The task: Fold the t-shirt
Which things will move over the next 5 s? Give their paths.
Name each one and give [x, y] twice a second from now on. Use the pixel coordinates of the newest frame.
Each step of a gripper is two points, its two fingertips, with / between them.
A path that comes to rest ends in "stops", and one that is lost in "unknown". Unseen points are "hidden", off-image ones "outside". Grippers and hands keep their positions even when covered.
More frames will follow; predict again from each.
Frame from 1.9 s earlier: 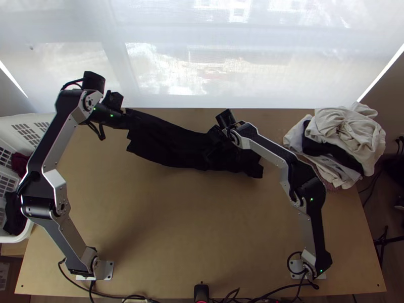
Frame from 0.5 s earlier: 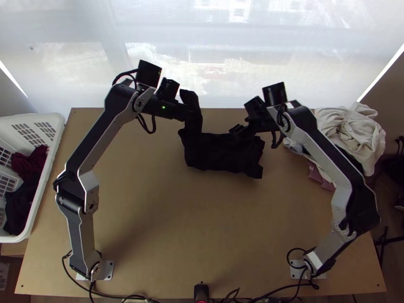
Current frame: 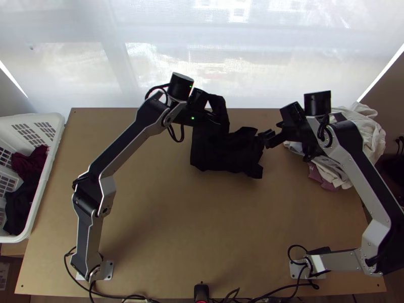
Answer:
black t-shirt: [224, 144] [229, 146] [232, 149] stops
robot's left gripper: [228, 126]/[228, 126] [246, 137]/[247, 138] [255, 143]/[256, 143] [259, 146]/[259, 146] [238, 137]/[252, 146] [203, 144]/[217, 153] [171, 149]/[186, 157] [160, 151]/[175, 159] [144, 150]/[160, 158] [135, 153]/[152, 160] [131, 154]/[149, 161]
robot's right gripper: [256, 134]/[276, 124] [262, 140]/[282, 130] [263, 145]/[283, 134] [266, 148]/[286, 138] [266, 151]/[286, 141] [238, 145]/[256, 132] [217, 161]/[231, 149] [216, 162]/[230, 151] [212, 159]/[225, 141] [220, 178]/[229, 157] [219, 180]/[226, 160]

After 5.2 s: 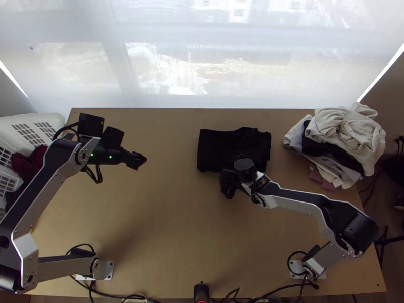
black t-shirt: [234, 151] [234, 151] [237, 147] [241, 139] [275, 115] [341, 103] [400, 110] [387, 119] [369, 120] [355, 120] [356, 126]
robot's left gripper: [130, 155]/[148, 161] [128, 155]/[146, 162] [126, 156]/[144, 163] [125, 156]/[143, 163] [125, 158]/[143, 165] [124, 163]/[143, 170] [125, 165]/[143, 172] [120, 166]/[138, 172] [116, 167]/[134, 173] [112, 168]/[130, 173] [112, 167]/[130, 172]
robot's right gripper: [219, 179]/[225, 159] [218, 169]/[225, 150] [224, 155]/[224, 153] [227, 131]/[228, 129] [264, 92]/[266, 91] [364, 63]/[368, 62] outside [397, 101]/[400, 101] [355, 103]/[357, 103] [331, 116]/[333, 115] [325, 127]/[344, 124]

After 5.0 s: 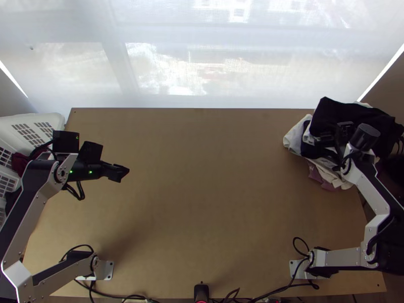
black t-shirt: [356, 126] [356, 123] [355, 128] [354, 133] [354, 135] [355, 132] stops
robot's left gripper: [112, 167]/[130, 172] [112, 167]/[131, 172] [112, 168]/[130, 173] [110, 170]/[128, 175] [109, 169]/[128, 174] [109, 171]/[128, 176] [108, 171]/[127, 177] [93, 163]/[115, 170] [84, 176]/[109, 180] [82, 184]/[107, 187] [83, 193]/[107, 194]
robot's right gripper: [325, 127]/[344, 124] [330, 113]/[359, 111] [331, 93]/[358, 91] [320, 126]/[342, 126] [321, 136]/[343, 138] [326, 124]/[350, 125] [330, 91]/[359, 91] [319, 104]/[351, 102] [300, 154]/[329, 151] [297, 181]/[325, 179] [295, 185]/[321, 184]

